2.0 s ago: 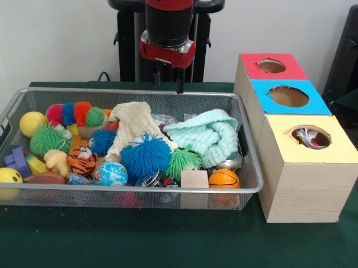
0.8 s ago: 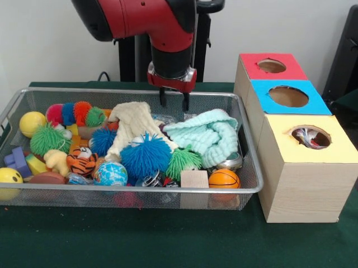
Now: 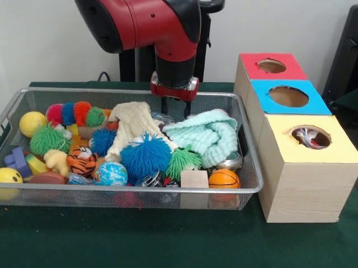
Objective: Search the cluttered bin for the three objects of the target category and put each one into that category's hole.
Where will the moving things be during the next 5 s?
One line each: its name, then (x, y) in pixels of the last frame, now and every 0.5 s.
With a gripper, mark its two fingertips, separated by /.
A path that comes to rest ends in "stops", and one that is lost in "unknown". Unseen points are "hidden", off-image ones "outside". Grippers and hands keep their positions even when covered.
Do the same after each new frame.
crushed clear plastic bottle: (161, 120) (159, 121) (159, 124) (159, 125) (159, 125) (157, 123) (157, 122) (158, 121) (160, 120) (159, 113) (156, 117)
gripper: (182, 119)/(166, 117) (174, 124)/(158, 122) (172, 129)/(155, 127) (169, 130)/(156, 127) (167, 129)/(157, 127) (160, 126)/(160, 126) (164, 123)/(164, 123) (167, 119)/(167, 119) (166, 117)/(166, 117) (172, 111)/(172, 111) (174, 91)/(174, 91)

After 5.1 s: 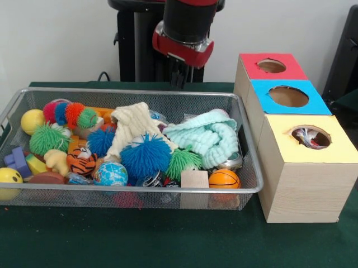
mint green cloth: (208, 136) (208, 136) (208, 136) (206, 137) (201, 138) (201, 138) (204, 137) (204, 137) (204, 137) (203, 136) (200, 131)
gripper: (174, 87)/(174, 87) (177, 77)/(177, 77) (181, 101)/(181, 101) (182, 131)/(182, 131) (179, 144)/(163, 137) (181, 142)/(164, 135) (195, 128)/(177, 121) (186, 125)/(169, 118) (172, 136)/(157, 129) (174, 132)/(159, 126) (178, 115)/(162, 109)

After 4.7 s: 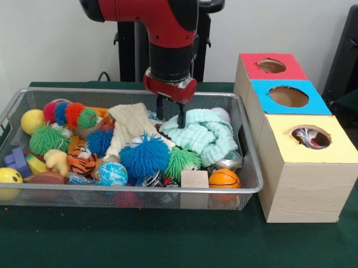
mint green cloth: (202, 135) (199, 128) (195, 124) (195, 121) (195, 119) (193, 117) (187, 104) (172, 89) (154, 85) (139, 81) (122, 78)
gripper: (176, 126)/(161, 120) (173, 110)/(158, 104) (160, 112)/(145, 105) (160, 113)/(146, 107) (159, 110)/(159, 110) (160, 106)/(160, 106) (163, 71)/(163, 71) (155, 41)/(155, 41) (133, 35)/(133, 35) (121, 20)/(121, 20) (104, 9)/(104, 9)

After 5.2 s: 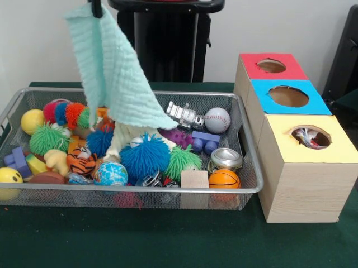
mint green cloth: (114, 77) (102, 94) (111, 126) stops
gripper: (91, 13)/(91, 13) (68, 36)/(67, 35) (90, 46)/(78, 33) (100, 50)/(87, 38) (104, 51)/(91, 39) (119, 63)/(106, 52) (142, 78)/(128, 68) (148, 84)/(134, 74) (149, 89)/(135, 79) (149, 95)/(135, 86) (150, 96)/(135, 86)

